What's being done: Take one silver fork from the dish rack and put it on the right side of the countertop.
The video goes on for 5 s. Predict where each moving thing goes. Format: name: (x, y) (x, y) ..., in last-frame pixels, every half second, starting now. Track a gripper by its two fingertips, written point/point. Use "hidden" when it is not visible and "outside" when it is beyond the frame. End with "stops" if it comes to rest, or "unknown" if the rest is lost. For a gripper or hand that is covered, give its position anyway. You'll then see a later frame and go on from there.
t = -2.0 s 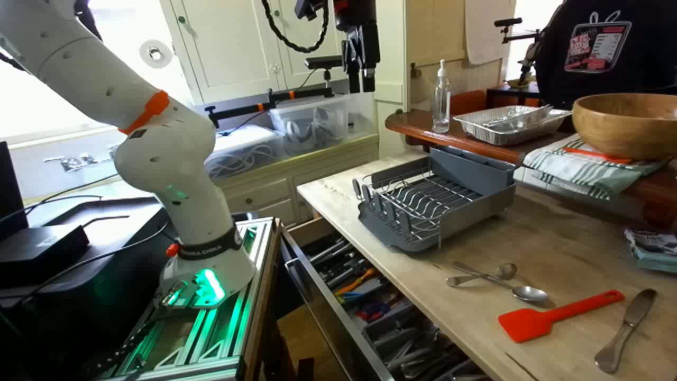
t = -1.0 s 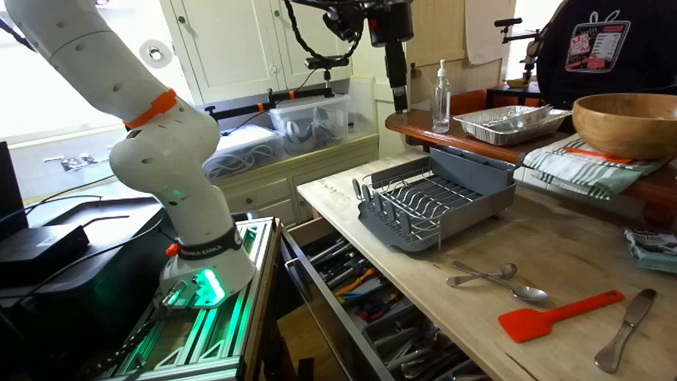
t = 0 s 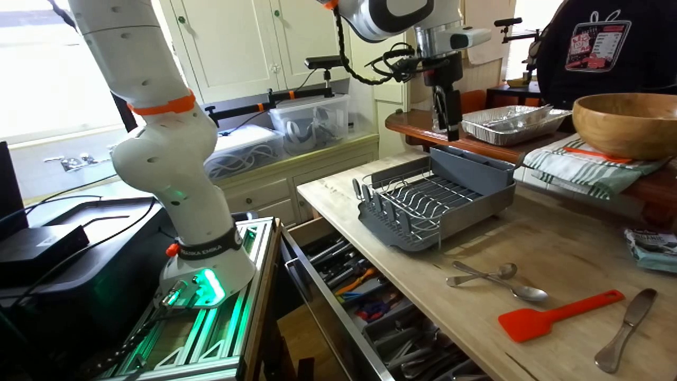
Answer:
gripper: (454, 141)/(445, 130) (456, 140)/(446, 130) (479, 128)/(460, 119) (492, 142)/(467, 132) (501, 148)/(471, 140) (515, 150)/(483, 143) (522, 152)/(490, 145) (522, 151)/(490, 144) (523, 153)/(492, 145) (523, 152)/(492, 145) (513, 152)/(483, 144)

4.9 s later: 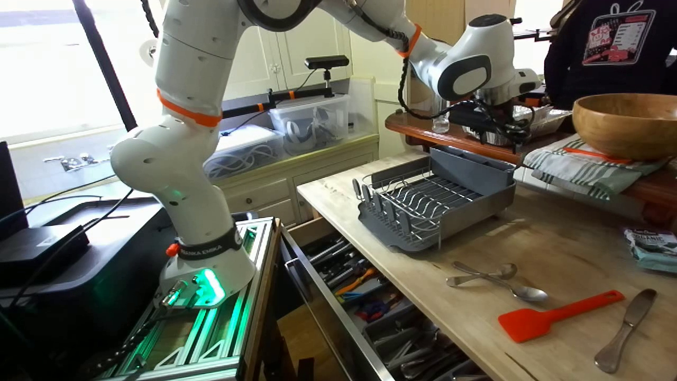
silver fork: (498, 175) (498, 175) (498, 175) (498, 175) (498, 175) (498, 175) (496, 173) (493, 172) (491, 170) (491, 167) (492, 160)
gripper: (516, 152)/(485, 144) (516, 148)/(486, 141) (526, 143)/(494, 137) (532, 147)/(499, 142) (528, 152)/(496, 146) (524, 156)/(493, 149) (516, 162)/(486, 154) (513, 162)/(498, 158) (508, 158)/(504, 157) (507, 156)/(504, 155) (510, 147)/(507, 147)

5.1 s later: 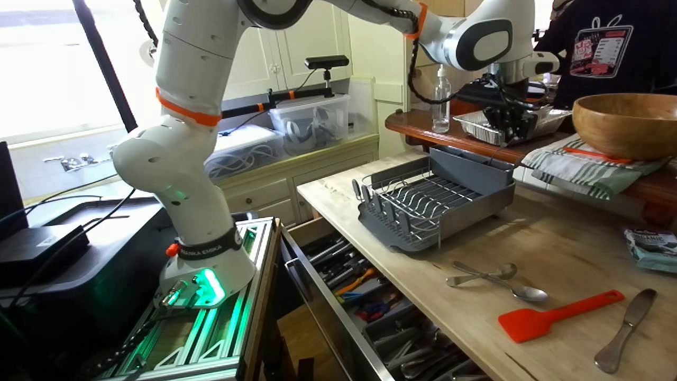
silver fork: (492, 159) (495, 146) (499, 133) (501, 126) (499, 138) (494, 164) (483, 190) (466, 213) (460, 231) (466, 245) (477, 252)
gripper: (511, 146)/(508, 145) (518, 129)/(515, 128) (522, 117)/(518, 117) (523, 109)/(519, 109) (520, 123)/(517, 122) (518, 154)/(515, 153) (506, 179)/(503, 178) (484, 206)/(481, 204) (475, 226)/(473, 224) (485, 239)/(484, 237) (498, 246)/(496, 243)

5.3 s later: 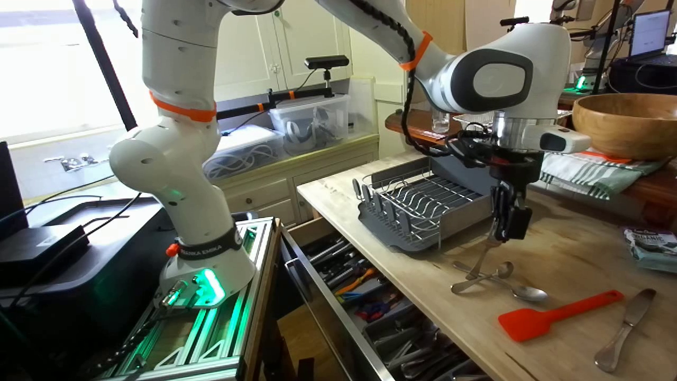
silver fork: (483, 252) (483, 252) (483, 252) (484, 252) (486, 254) (487, 256) (490, 258) (475, 264) (452, 273) (460, 276) (470, 281)
gripper: (502, 246)/(500, 244) (502, 244)/(501, 242) (503, 243)/(501, 241) (503, 244)/(502, 242) (505, 248)/(503, 246) (509, 250)/(507, 248) (514, 253)/(512, 251) (518, 262)/(517, 260) (485, 296)/(485, 294) (494, 295)/(493, 293) (520, 296)/(516, 286)

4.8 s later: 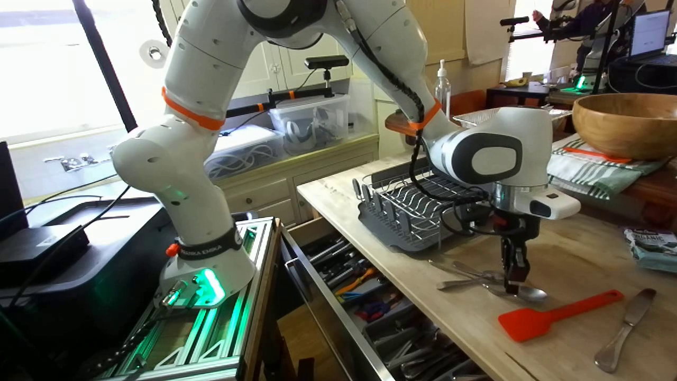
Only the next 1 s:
gripper: (511, 293)/(510, 289) (533, 288)/(526, 270) (545, 232)/(536, 211)

